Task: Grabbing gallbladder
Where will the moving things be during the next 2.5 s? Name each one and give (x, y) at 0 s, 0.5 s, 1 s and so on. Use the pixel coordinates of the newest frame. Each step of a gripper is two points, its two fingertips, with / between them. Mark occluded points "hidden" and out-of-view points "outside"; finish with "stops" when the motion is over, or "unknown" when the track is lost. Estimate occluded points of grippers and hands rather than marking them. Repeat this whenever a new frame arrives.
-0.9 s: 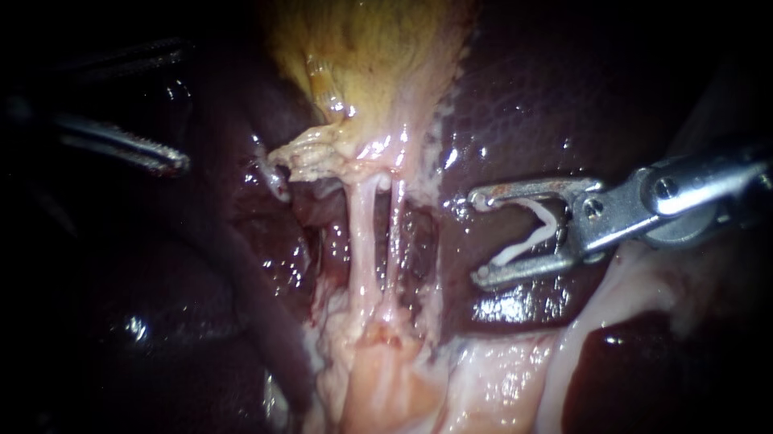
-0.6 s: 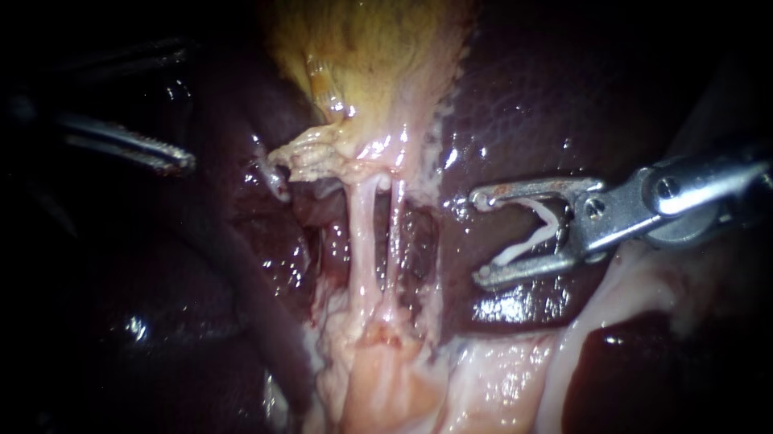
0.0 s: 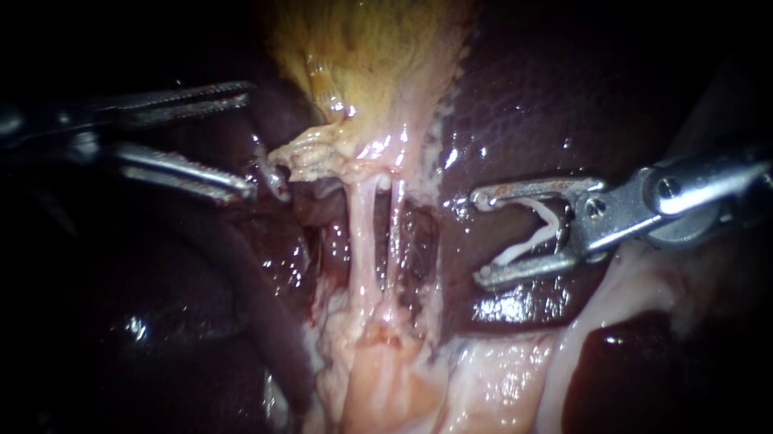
yellow-green gallbladder: (371, 75) (371, 75) (373, 76) (366, 71) (359, 67) (355, 64)
left gripper: (255, 90)/(252, 190) (329, 136)/(318, 207) (326, 147)/(326, 176) (297, 127)/(297, 151) (269, 107)/(268, 127) (251, 95)/(250, 112)

